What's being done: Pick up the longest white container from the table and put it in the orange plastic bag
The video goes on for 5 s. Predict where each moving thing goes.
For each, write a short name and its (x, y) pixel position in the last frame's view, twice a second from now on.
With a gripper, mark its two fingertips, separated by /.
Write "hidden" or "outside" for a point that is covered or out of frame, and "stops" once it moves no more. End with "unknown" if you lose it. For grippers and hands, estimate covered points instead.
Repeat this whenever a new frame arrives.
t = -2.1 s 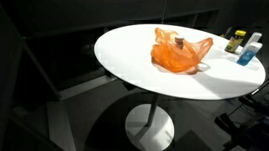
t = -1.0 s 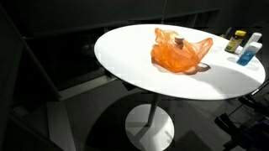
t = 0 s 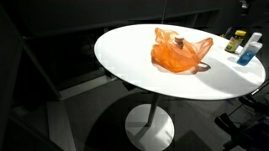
tall white container: (250, 44) (250, 44) (250, 44) (250, 44) (250, 44) (250, 44) (249, 43) (245, 34) (233, 19) (221, 11) (223, 12)
gripper: (266, 15)/(244, 16) (267, 22)/(245, 24) (265, 28)/(241, 30) (266, 32)/(242, 34) (267, 35)/(243, 37) (264, 39)/(242, 41) (256, 41)/(247, 42) (252, 30)/(243, 31) (239, 13)/(231, 14) (228, 5)/(220, 6) (231, 4)/(225, 6)

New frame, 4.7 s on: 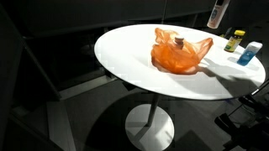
tall white container: (219, 12) (226, 12) (225, 13) (213, 20) (201, 27) (191, 34) (185, 37) (180, 35) (176, 37) (173, 40) (172, 43)
orange plastic bag: (179, 52) (179, 52) (179, 52) (179, 52) (179, 52) (177, 51) (177, 50) (176, 49) (174, 48) stops
gripper: (226, 5)/(220, 6) (233, 4)/(227, 6) (232, 6)/(226, 7) (216, 12)/(211, 14) (206, 20)/(201, 22) (195, 27)/(191, 29) (189, 31)/(186, 33) (184, 29)/(180, 31) (179, 31)/(176, 33) (176, 34)/(173, 36) (175, 35)/(172, 37)

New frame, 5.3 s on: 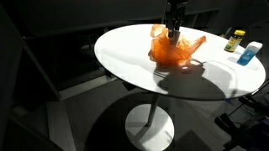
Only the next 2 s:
gripper: (176, 33)/(171, 37) (182, 27)/(174, 33) (204, 18)/(194, 24) (223, 15)/(212, 20) (235, 14)/(224, 19)

